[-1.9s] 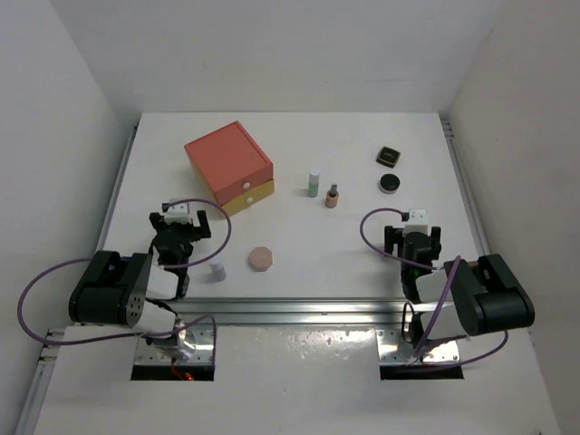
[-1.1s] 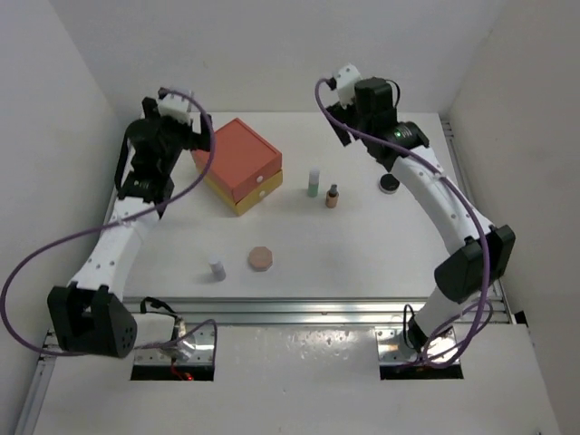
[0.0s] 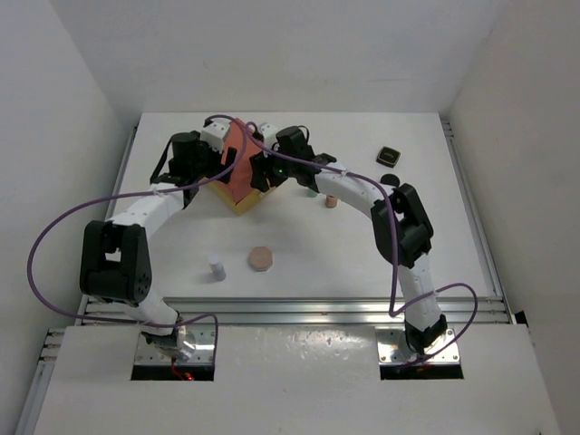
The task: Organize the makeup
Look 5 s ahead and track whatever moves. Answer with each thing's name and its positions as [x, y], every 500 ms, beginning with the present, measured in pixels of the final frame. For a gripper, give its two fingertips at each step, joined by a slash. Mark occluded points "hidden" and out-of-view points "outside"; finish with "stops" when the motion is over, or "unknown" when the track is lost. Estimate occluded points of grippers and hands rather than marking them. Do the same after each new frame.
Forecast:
red drawer: [238, 162] [238, 161] [238, 161] [240, 164] [250, 180] [254, 185] stops
lavender bottle with white cap: [217, 268] [217, 268] [217, 268] [217, 268] [217, 268] [217, 268] [217, 268] [217, 268] [217, 268] [220, 264] [219, 237]
robot's left gripper: [211, 154]/[234, 165] [214, 154]/[234, 164] [214, 153]/[234, 163] [214, 153]/[234, 163] [212, 152]/[232, 163] [208, 149]/[233, 163] [216, 134]/[238, 156] [202, 204]/[205, 235] [214, 248]/[207, 278] [228, 253]/[222, 274] [224, 242]/[222, 252]
robot's right gripper: [253, 183]/[265, 175] [253, 183]/[263, 176] [255, 182]/[263, 176] [259, 183]/[263, 179] [273, 201]/[276, 197] [274, 218]/[285, 204] [288, 204]/[307, 186] [308, 210]/[328, 195] [311, 221]/[331, 208] [313, 221]/[335, 208] [317, 221]/[338, 207]

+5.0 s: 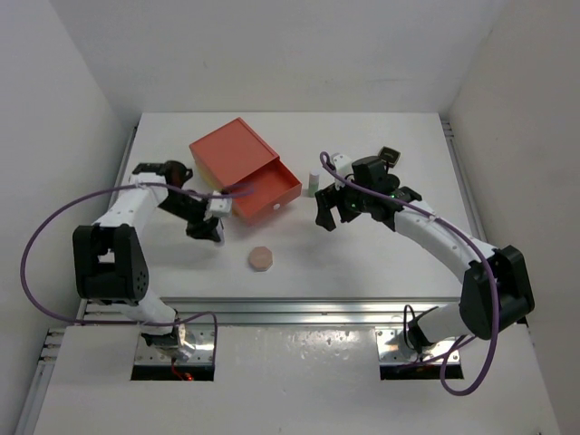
lavender bottle with white cap: [218, 234] [230, 191] [245, 186] [255, 195] [276, 197] stops
tan foundation bottle with dark cap: hidden hidden [332, 197] [332, 197] [332, 197] [332, 197] [332, 197] [333, 196] [334, 196] hidden [251, 186]
robot's left gripper: [223, 231]/[222, 240] [240, 169]/[243, 177] [251, 174]/[256, 181] [254, 192]/[260, 200] [255, 174]/[264, 186] [231, 144]/[245, 155] [215, 152]/[230, 160] [218, 149]/[233, 156] stops
robot's right gripper: [317, 221]/[338, 207] [313, 215]/[336, 203] [312, 209]/[335, 199] [313, 209]/[336, 199] [313, 210]/[336, 200] [323, 185]/[346, 179] [324, 197]/[347, 190] [326, 200]/[340, 196] [337, 191]/[348, 188] [265, 149]/[274, 144] [245, 180]/[252, 177]

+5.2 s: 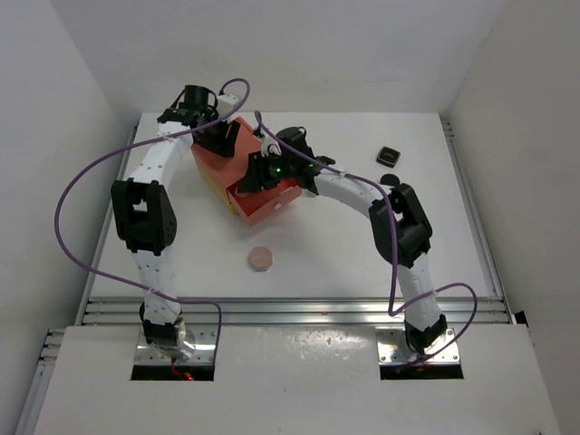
tan foundation bottle with dark cap: [251, 186] [256, 194] [261, 196] [261, 193] [262, 197] stops
green bottle with white cap: [314, 183] [314, 183] [314, 183] [314, 183] [314, 183] [315, 183] [307, 181] [275, 174] [250, 178] [252, 185] [259, 188]
robot's right gripper: [240, 189]/[247, 186] [243, 197]/[257, 191] [254, 185]/[269, 176] [267, 171]/[285, 160] [307, 161]/[328, 154] [310, 178]/[321, 174] [319, 171]/[328, 168] [279, 141]/[288, 137] [249, 176]/[255, 175] [255, 180]/[270, 179] [260, 165]/[277, 160]

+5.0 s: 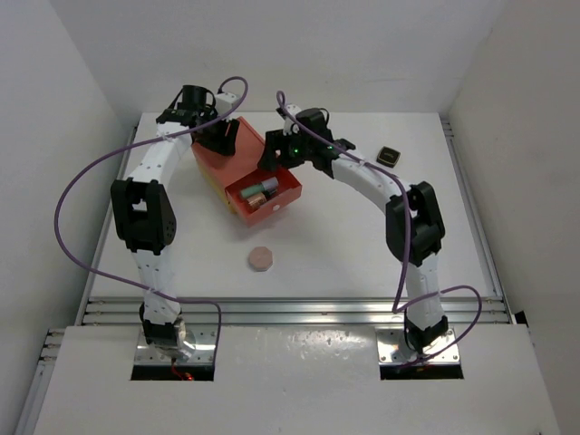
red drawer: [256, 187] [256, 187] [250, 180] [240, 166] [236, 160] stops
yellow drawer: [239, 179] [239, 179] [239, 178] [239, 177] [238, 176] [238, 176] [238, 175] [237, 174] [244, 183] [254, 197] [257, 201]
robot's right gripper: [260, 165]/[277, 160] [286, 207]/[291, 203] [277, 206]/[278, 206] [262, 180]/[264, 180] [260, 190]/[267, 187] [255, 193]/[268, 187] [252, 195]/[264, 190] [253, 191]/[257, 190] [257, 197]/[261, 195] [273, 223]/[276, 221] [270, 230]/[284, 218]

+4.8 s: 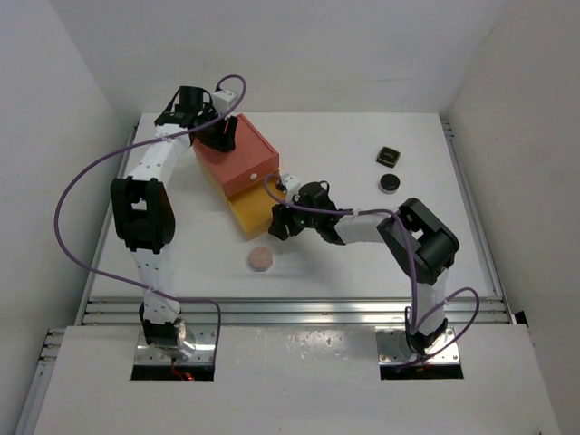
pink octagonal compact: [260, 258] [260, 258] [260, 258] [260, 258] hidden hidden hidden hidden [275, 201] stops
robot's left gripper: [221, 141]/[235, 148] [227, 144]/[241, 158] [271, 189]/[260, 219] [277, 245]/[259, 268] [273, 250]/[257, 268] [288, 239]/[274, 255] [287, 185]/[292, 202] [272, 190]/[284, 203] [269, 193]/[284, 208] [270, 184]/[285, 199] [272, 168]/[287, 184]
robot's right gripper: [269, 230]/[280, 222] [275, 222]/[292, 208] [312, 227]/[331, 214] [325, 246]/[346, 234] [330, 250]/[350, 239] [331, 250]/[352, 240] [333, 228]/[356, 220] [347, 204]/[372, 202] [356, 192]/[383, 194] [373, 177]/[401, 179] [379, 177]/[402, 177]

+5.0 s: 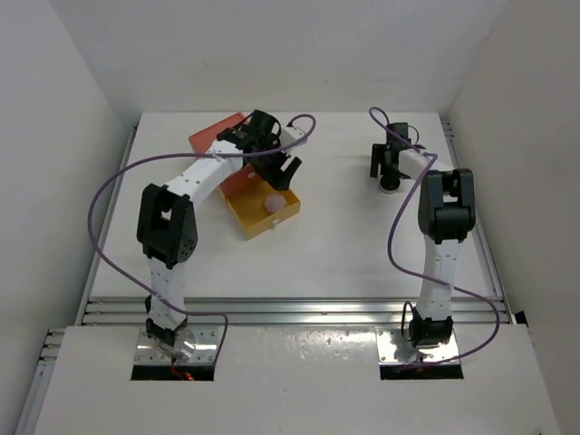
round black jar: [389, 183] [389, 183] [387, 185] hidden hidden [252, 206] [252, 214] [255, 216] stops
robot's left gripper: [272, 172]/[287, 187] [237, 130]/[258, 141] [219, 136]/[240, 145] [223, 134]/[244, 142] [225, 133]/[246, 141] stops
robot's right gripper: [378, 176]/[402, 177] [379, 184]/[402, 185] [380, 184]/[398, 184] [329, 167]/[346, 161] [254, 201]/[266, 190] [244, 208]/[254, 196] [243, 219]/[254, 205] [243, 216]/[256, 198] [342, 114]/[369, 118] [376, 152]/[400, 160] [377, 157]/[400, 166]

